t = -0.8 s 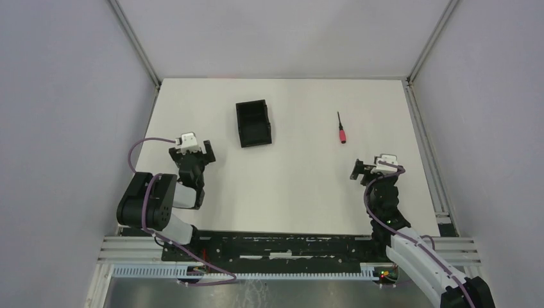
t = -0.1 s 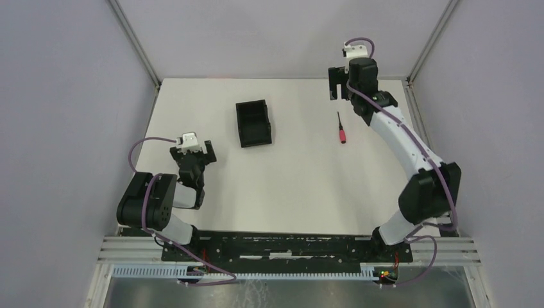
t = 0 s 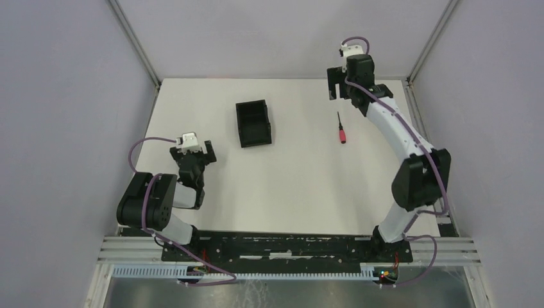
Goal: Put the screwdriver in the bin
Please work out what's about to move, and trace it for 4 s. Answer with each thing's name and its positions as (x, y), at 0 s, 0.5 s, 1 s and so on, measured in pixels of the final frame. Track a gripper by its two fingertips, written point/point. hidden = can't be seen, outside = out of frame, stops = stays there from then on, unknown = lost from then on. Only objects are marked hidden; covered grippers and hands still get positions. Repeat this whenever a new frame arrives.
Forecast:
red-handled screwdriver: (341, 128) (341, 128) (345, 113) (299, 99) (259, 111) (254, 125) stops
robot's right gripper: (334, 90)/(357, 86) (336, 133)/(348, 131) (344, 112)/(344, 112) (312, 102)/(312, 102) (251, 110)/(251, 110) (251, 124)/(257, 119) (249, 97)/(270, 83) (320, 134)/(343, 124) (336, 156)/(359, 150)

